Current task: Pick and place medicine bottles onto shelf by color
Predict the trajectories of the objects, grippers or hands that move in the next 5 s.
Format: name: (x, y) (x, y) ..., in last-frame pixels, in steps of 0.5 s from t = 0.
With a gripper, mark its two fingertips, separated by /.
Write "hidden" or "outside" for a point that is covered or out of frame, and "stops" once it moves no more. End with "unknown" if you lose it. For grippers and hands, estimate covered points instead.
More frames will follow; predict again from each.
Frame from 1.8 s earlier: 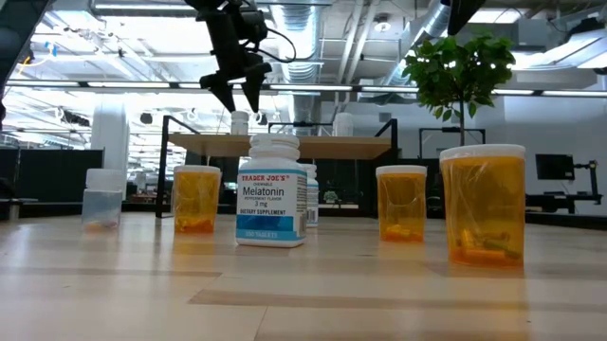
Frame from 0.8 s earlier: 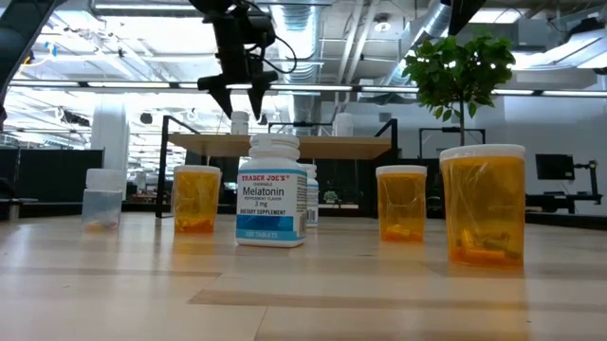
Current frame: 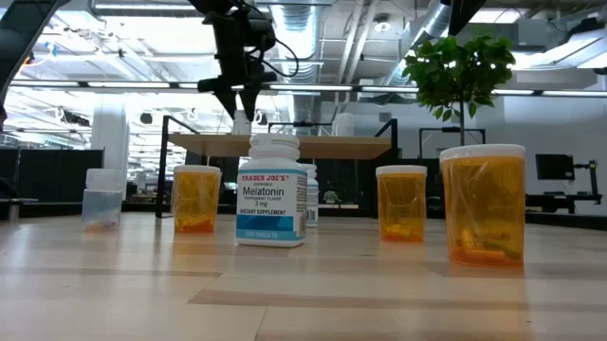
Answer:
white melatonin bottle: (242, 126) (243, 121) (239, 118) (232, 119) (231, 120) stops
robot's left gripper: (236, 121)/(248, 121) (236, 117)/(241, 116) (240, 110)/(236, 107) (237, 111)/(229, 109) (238, 111)/(230, 109) (242, 111)/(232, 109) (256, 106)/(245, 106) (262, 93)/(255, 81) (219, 100)/(207, 78) (144, 82)/(131, 61) (203, 80)/(188, 68)
robot's right gripper: (461, 16)/(450, 35) (461, 16)/(450, 36) (459, 16)/(448, 35) (453, 13)/(443, 33) (453, 13)/(443, 33) (453, 13)/(443, 33) (453, 13)/(443, 33) (453, 12)/(447, 33) outside/(471, 19) outside/(476, 10) outside/(460, 0)

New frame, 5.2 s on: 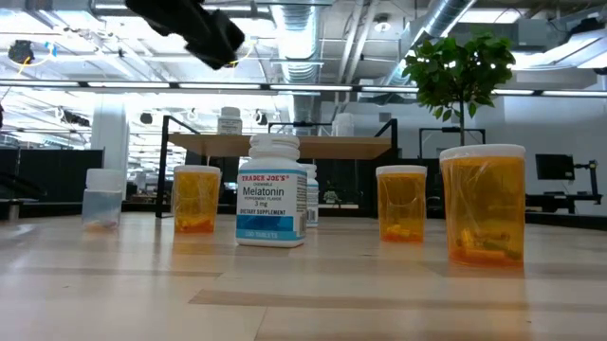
white melatonin bottle: (272, 191) (272, 191) (272, 191) (269, 191) (245, 141) (208, 58) (214, 82) (221, 106) (224, 114) (226, 117) (227, 119)
robot's left gripper: (229, 61)/(207, 43) (269, 128)/(223, 114) (290, 166)/(249, 164) (289, 166)/(256, 162) (255, 142)/(229, 135) (217, 44)/(201, 41) (218, 67)/(209, 66) (227, 99)/(220, 99) (230, 108)/(224, 110) (234, 102)/(227, 104) (251, 71)/(246, 69)

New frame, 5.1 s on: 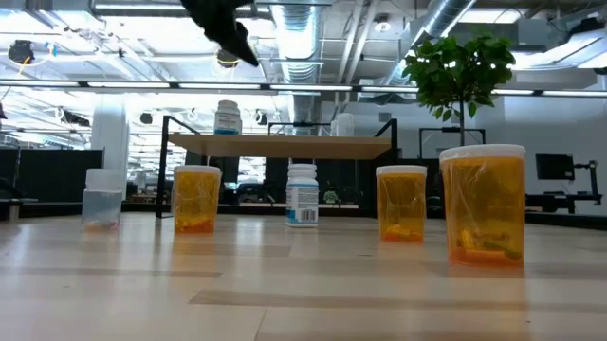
white melatonin bottle: (303, 196) (303, 196) (303, 196) (300, 195) (298, 196) (295, 196) (298, 196) (315, 196) (332, 196) (348, 197) (358, 197)
robot's left gripper: (257, 64)/(251, 59) (224, 68)/(205, 49) (274, 121)/(270, 115) (293, 164)/(299, 171) (290, 153)/(302, 159) (248, 152)/(255, 163) (259, 180)/(269, 195) (318, 155)/(333, 160) (274, 172)/(282, 186) (325, 168)/(337, 183) (340, 171)/(336, 185)

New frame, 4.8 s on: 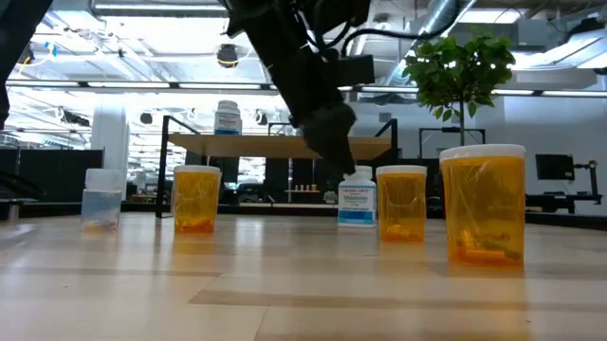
white melatonin bottle: (358, 197) (358, 197) (358, 197) (358, 197) (358, 197) (358, 197) (358, 197) (358, 197) (322, 146) (287, 95) (251, 93)
robot's left gripper: (341, 158)/(349, 172) (332, 150)/(326, 163) (348, 140)/(340, 142) (361, 134)/(358, 138) (362, 139)/(360, 142) (361, 147)/(358, 150) (361, 168)/(356, 174) (364, 181)/(357, 188) (359, 183)/(357, 185) (303, 98)/(296, 92) (231, 70)/(227, 65)
robot's right gripper: outside outside outside outside/(465, 3) outside/(465, 3) outside/(467, 3) outside/(467, 3) outside/(467, 3) outside/(467, 3) outside/(465, 2) outside

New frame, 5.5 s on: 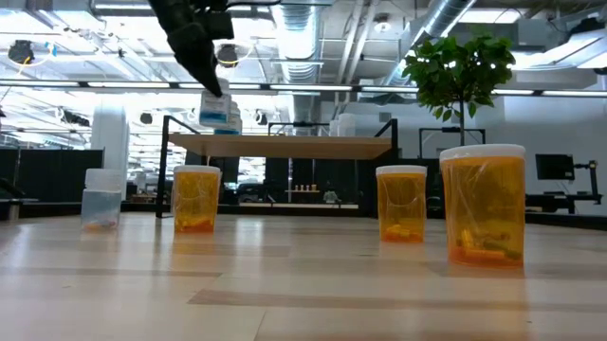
white melatonin bottle: (215, 104) (220, 109) (225, 115) stops
robot's left gripper: (221, 98)/(219, 95) (225, 103)/(224, 101) (227, 102)/(226, 100) (224, 103)/(222, 102) (233, 67)/(231, 57) (149, 56)/(132, 28) (90, 65)/(64, 34) (87, 65)/(62, 35) (92, 69)/(71, 42) (92, 70)/(72, 43) (95, 74)/(77, 50)
robot's right gripper: outside outside outside outside outside outside/(415, 2) (409, 78)/(393, 92) (390, 105)/(380, 116) (386, 95)/(378, 112) (395, 107)/(387, 123) (460, 146)/(431, 145)

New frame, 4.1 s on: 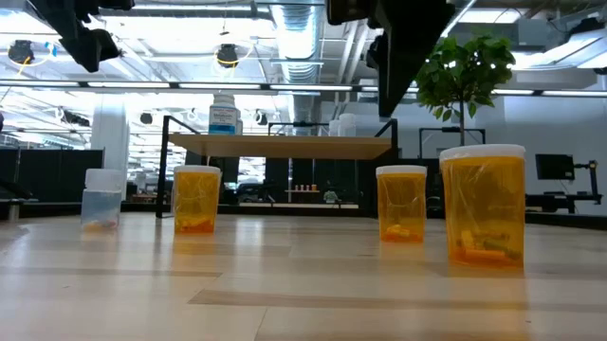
orange pill bottle: (401, 204) (401, 204) (401, 204) (401, 204) (402, 204) (405, 204) (403, 204) (358, 134) (293, 65) (277, 75) (286, 106)
robot's left gripper: (92, 69)/(71, 42) (93, 72)/(74, 46) (95, 74)/(77, 50) (95, 75)/(77, 51) (96, 75)/(78, 52) (96, 75)/(78, 52) (97, 75)/(79, 52) (105, 77)/(91, 56) (123, 76)/(112, 60) stops
robot's right gripper: (393, 99)/(384, 116) (402, 107)/(391, 123) (455, 151)/(428, 149) (408, 152)/(392, 154) (407, 160)/(391, 162) (407, 201)/(390, 195) (399, 191)/(388, 188) (355, 119)/(346, 123) (279, 43)/(281, 46) (279, 65)/(285, 66) (282, 101)/(286, 101)

